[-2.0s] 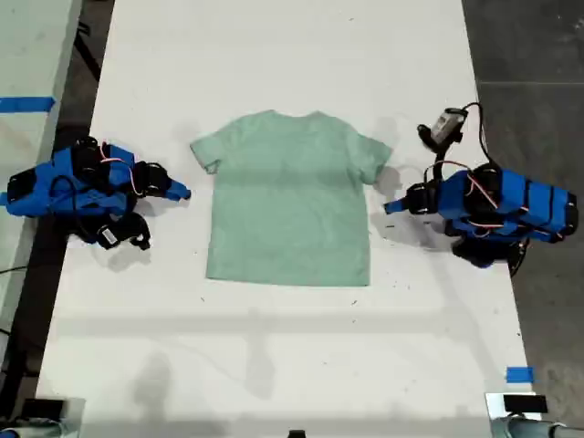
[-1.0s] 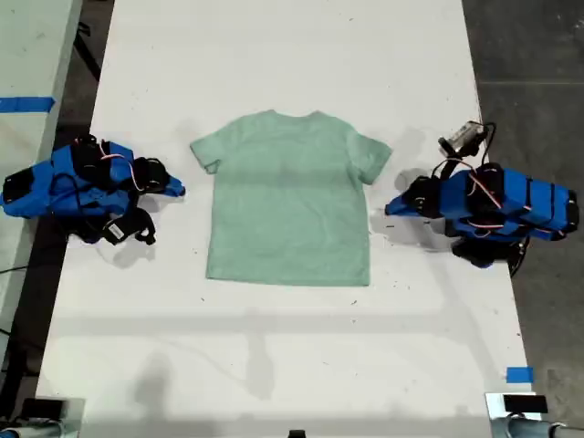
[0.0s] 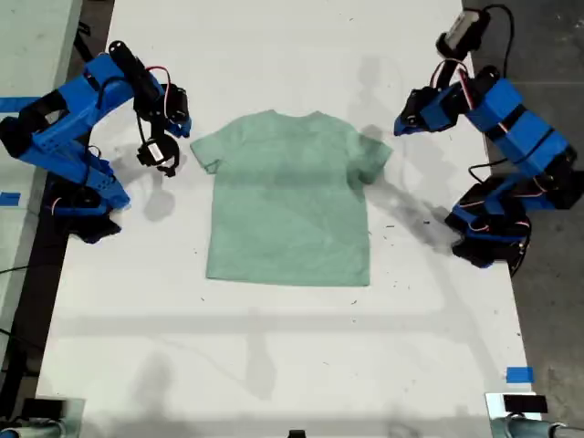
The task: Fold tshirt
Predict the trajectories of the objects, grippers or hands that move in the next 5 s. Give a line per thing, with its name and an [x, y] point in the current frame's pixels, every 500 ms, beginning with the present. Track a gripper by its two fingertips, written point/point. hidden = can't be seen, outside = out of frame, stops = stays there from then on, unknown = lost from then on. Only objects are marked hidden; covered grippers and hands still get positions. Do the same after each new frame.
left gripper: [187, 134]/[182, 135] [185, 124]/[181, 125] [186, 125]/[182, 126] [187, 127]/[182, 128] [188, 127]/[184, 128] [189, 128]/[184, 129] [190, 129]/[185, 130] [194, 130]/[185, 130] [208, 128]/[188, 128] [224, 126]/[199, 128] [225, 133]/[214, 134]
right gripper: [395, 130]/[398, 134] [391, 112]/[394, 116] [378, 129]/[390, 132] [365, 146]/[385, 147] [374, 148]/[385, 150] [368, 139]/[370, 142] [321, 138]/[335, 143] [290, 140]/[325, 148] [314, 130]/[354, 142] [344, 145]/[381, 156] [348, 151]/[383, 162]

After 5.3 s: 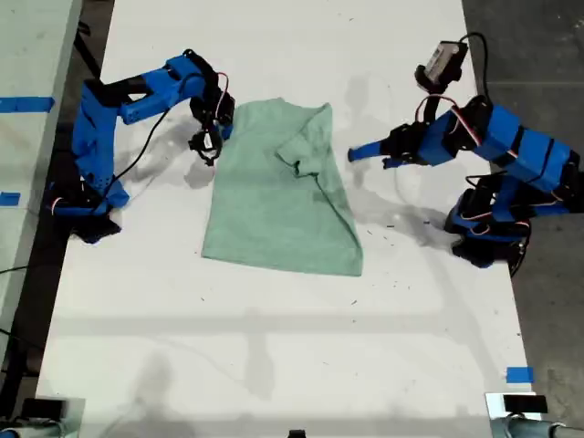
mint green t-shirt: [278, 192] [279, 191] [280, 191] [280, 191] [278, 191] [278, 191] [280, 190] [285, 190] [293, 192] [286, 190] [282, 189]
left gripper: [226, 137]/[223, 138] [253, 144]/[243, 145] [280, 152]/[262, 151] [296, 153]/[271, 151] [265, 159]/[234, 153] [242, 195]/[209, 186] [237, 203]/[204, 194] stops
right gripper: [349, 155]/[384, 166] [352, 156]/[386, 167] [355, 157]/[387, 169] [357, 159]/[389, 170] [353, 174]/[386, 182] [344, 206]/[378, 206] [339, 226]/[365, 222] [343, 227]/[349, 226] [349, 222]/[352, 224] [313, 226]/[317, 227] [283, 226]/[309, 226]

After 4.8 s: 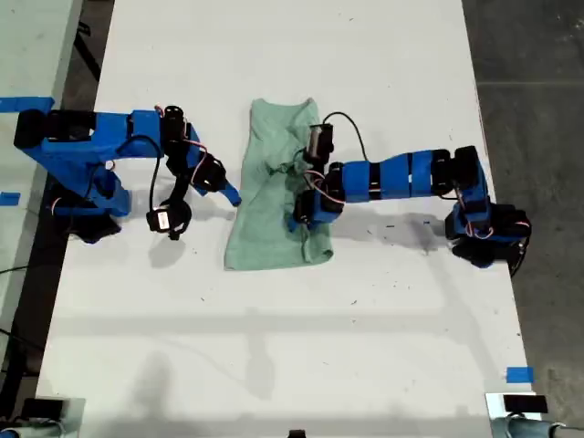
left gripper: [237, 203]/[204, 194] [239, 205]/[207, 196] [248, 212]/[217, 203] [252, 218]/[230, 213] [240, 216]/[236, 216] [249, 209]/[245, 209] [258, 201]/[255, 201] [272, 210]/[269, 210] [271, 209]/[254, 203] [258, 217]/[237, 209] [261, 227]/[238, 220]
right gripper: [291, 228]/[296, 228] [293, 218]/[331, 218] [321, 207]/[359, 207] [328, 207]/[367, 208] [328, 212]/[366, 212] [328, 216]/[365, 216] [328, 220]/[364, 220] [328, 224]/[365, 224] [328, 224]/[365, 224] [326, 225]/[361, 224] [300, 234]/[335, 231]

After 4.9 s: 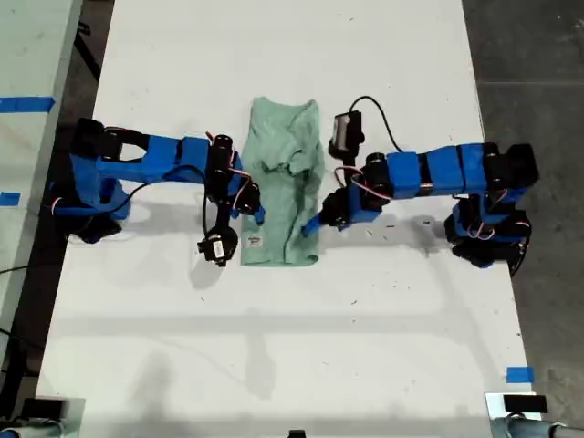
mint green t-shirt: [283, 183] [283, 183] [283, 183] [284, 189] [288, 209] [293, 212] [297, 189] [301, 180] stops
left gripper: [260, 224]/[236, 217] [266, 239]/[243, 232] [255, 241]/[251, 241] [259, 245]/[255, 245] [262, 258]/[258, 259] [261, 243]/[257, 245] [268, 186]/[264, 188] [262, 157]/[257, 159] [238, 164]/[232, 166] [214, 171]/[207, 173] [189, 199]/[183, 202]
right gripper: [304, 232]/[339, 229] [286, 245]/[318, 240] [293, 247]/[301, 247] [301, 252]/[305, 253] [307, 268]/[310, 269] [308, 251]/[312, 253] [314, 192]/[317, 194] [331, 170]/[336, 172] [350, 178]/[360, 182] [370, 186]/[383, 191] [381, 212]/[391, 217]

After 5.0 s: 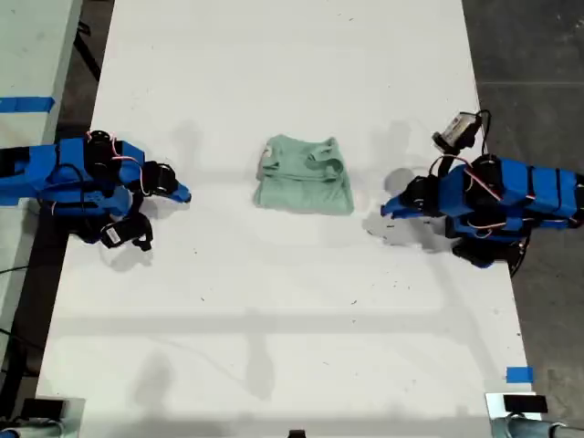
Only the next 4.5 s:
right gripper: [381, 212]/[391, 217] [381, 202]/[390, 206] stops

